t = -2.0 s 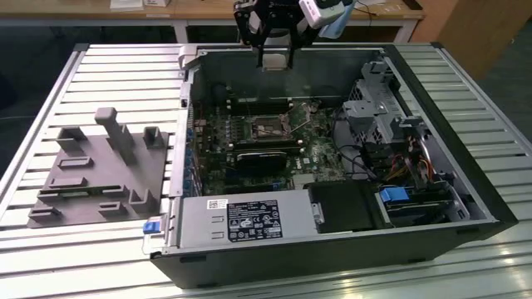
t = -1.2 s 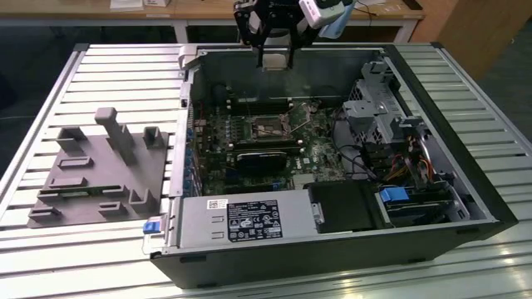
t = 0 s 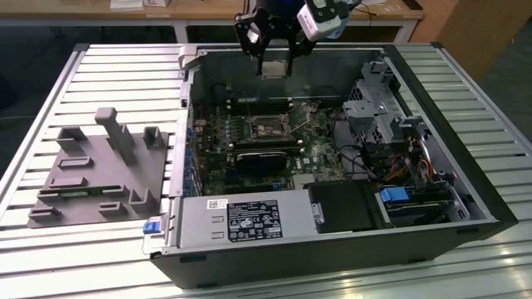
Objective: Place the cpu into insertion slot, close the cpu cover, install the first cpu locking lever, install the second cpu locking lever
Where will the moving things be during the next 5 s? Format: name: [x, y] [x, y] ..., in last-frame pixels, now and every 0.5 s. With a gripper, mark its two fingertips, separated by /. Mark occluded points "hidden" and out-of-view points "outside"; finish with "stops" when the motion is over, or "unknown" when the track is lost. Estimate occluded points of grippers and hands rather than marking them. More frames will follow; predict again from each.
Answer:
silver CPU chip: [274, 71] [274, 74] [275, 77] [276, 78] [276, 80] [276, 81] [277, 82] stops
gripper: [285, 79]/[262, 79] [285, 82]/[262, 82] [286, 84]/[263, 84] [286, 86]/[264, 86] [287, 88]/[264, 87] [288, 89]/[265, 87] [288, 91]/[266, 88] [288, 93]/[267, 88] stops

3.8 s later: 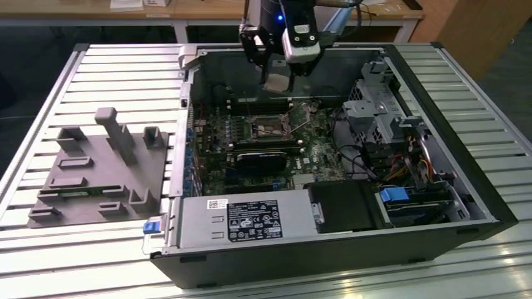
gripper: [289, 93]/[267, 88] [289, 95]/[268, 88] [289, 96]/[269, 88] [290, 97]/[270, 88] [290, 99]/[272, 89] [290, 100]/[273, 89] [289, 102]/[274, 89] [289, 103]/[275, 90] [289, 105]/[276, 91] stops

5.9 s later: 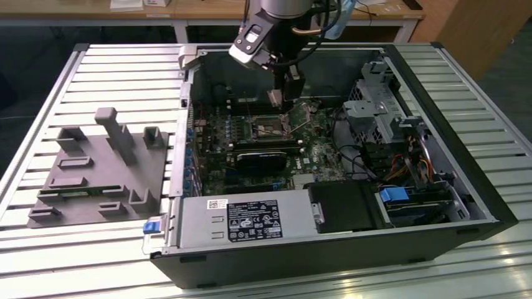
silver CPU chip: [277, 97] [276, 99] [275, 101] [274, 104] [273, 106] [272, 109] [272, 112] [271, 115] [271, 117] stops
gripper: [286, 112]/[280, 97] [284, 114]/[279, 98] [281, 116]/[277, 100] [279, 119]/[276, 103] [278, 122]/[275, 106] [277, 125]/[274, 109] [276, 127]/[273, 112] [276, 129]/[272, 114] [275, 131]/[272, 115] stops

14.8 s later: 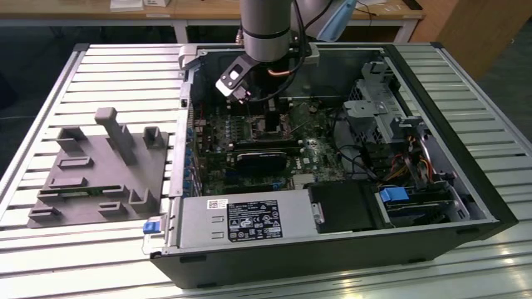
gripper: [271, 134]/[268, 117] [271, 134]/[268, 117] [270, 131]/[269, 120] [270, 127]/[269, 124] [270, 126]/[270, 126] [270, 125]/[270, 125] [270, 124]/[270, 124] [270, 121]/[270, 121] [271, 117]/[271, 117] [271, 112]/[271, 112] [272, 109]/[272, 109]

